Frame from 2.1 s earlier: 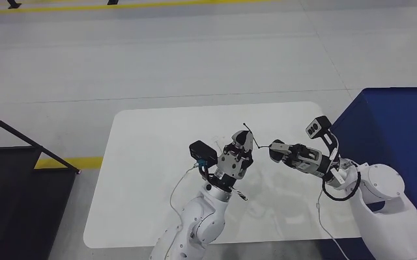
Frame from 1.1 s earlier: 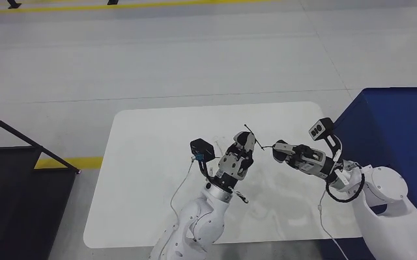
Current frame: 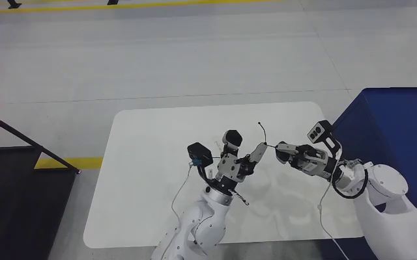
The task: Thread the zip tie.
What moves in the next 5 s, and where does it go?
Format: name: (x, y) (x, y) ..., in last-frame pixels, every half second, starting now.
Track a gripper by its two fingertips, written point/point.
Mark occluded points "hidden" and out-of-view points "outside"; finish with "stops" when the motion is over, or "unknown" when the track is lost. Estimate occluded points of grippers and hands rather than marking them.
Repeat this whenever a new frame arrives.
black zip tie: (265, 135) (270, 129) (268, 129) (266, 130) (266, 130) (265, 131) (258, 137) (260, 140) (264, 142) (268, 142) (268, 143)
black zip tie: (281, 148) (283, 146) (282, 146) (279, 148) (279, 148) (279, 147) (280, 145) (284, 141) (289, 136) (294, 133) (295, 135)
robot's left gripper: (235, 131)/(268, 146) (217, 129)/(267, 152) (233, 140)/(279, 168) (251, 140)/(278, 156) (256, 141)/(270, 149) (262, 143)/(265, 145) (265, 147)/(265, 147) (276, 159)/(276, 160) (278, 163)/(279, 164) (254, 145)/(283, 173) (183, 116)/(236, 145)
robot's right gripper: (275, 146)/(275, 147) (278, 144)/(278, 144) (276, 143)/(275, 144) (273, 145)/(273, 146) (273, 145)/(273, 146) (273, 145)/(273, 146) (272, 144)/(272, 145) (282, 134)/(281, 135) (288, 131)/(288, 131) (289, 130)/(289, 131) (288, 137)/(288, 137)

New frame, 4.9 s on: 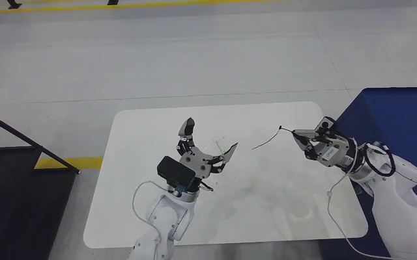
black zip tie: (269, 140) (262, 155) (262, 155) (261, 162) (267, 186) (281, 208) (286, 218) (278, 198) (259, 163) (231, 140) (225, 150)
black zip tie: (296, 133) (289, 144) (289, 144) (289, 151) (299, 169) (316, 186) (325, 196) (313, 178) (285, 149) (248, 129) (239, 137)
robot's left gripper: (189, 117)/(242, 146) (183, 117)/(235, 147) (183, 117)/(235, 147) (183, 117)/(235, 147) (183, 117)/(235, 147) (183, 117)/(235, 147) (183, 117)/(235, 147) (184, 117)/(235, 147) (160, 119)/(215, 140) stops
robot's right gripper: (292, 131)/(292, 131) (283, 142)/(283, 143) (283, 142)/(283, 143) (283, 142)/(283, 143) (283, 177)/(283, 178) (305, 172)/(305, 173) (315, 189)/(315, 189) (301, 160)/(300, 161) (293, 138)/(292, 138) (244, 128)/(244, 128) (236, 136)/(236, 136)

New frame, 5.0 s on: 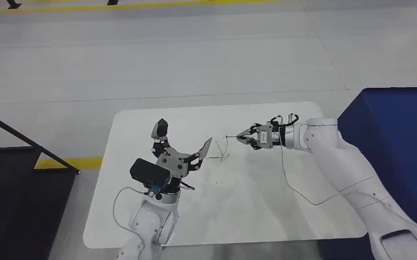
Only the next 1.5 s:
black zip tie: (225, 150) (215, 161) (210, 161) (206, 161)
black zip tie: (239, 137) (225, 146) (221, 146) (217, 146)
robot's right gripper: (236, 136)/(236, 136) (221, 146)/(221, 147) (218, 111)/(218, 142) (240, 111)/(236, 120)

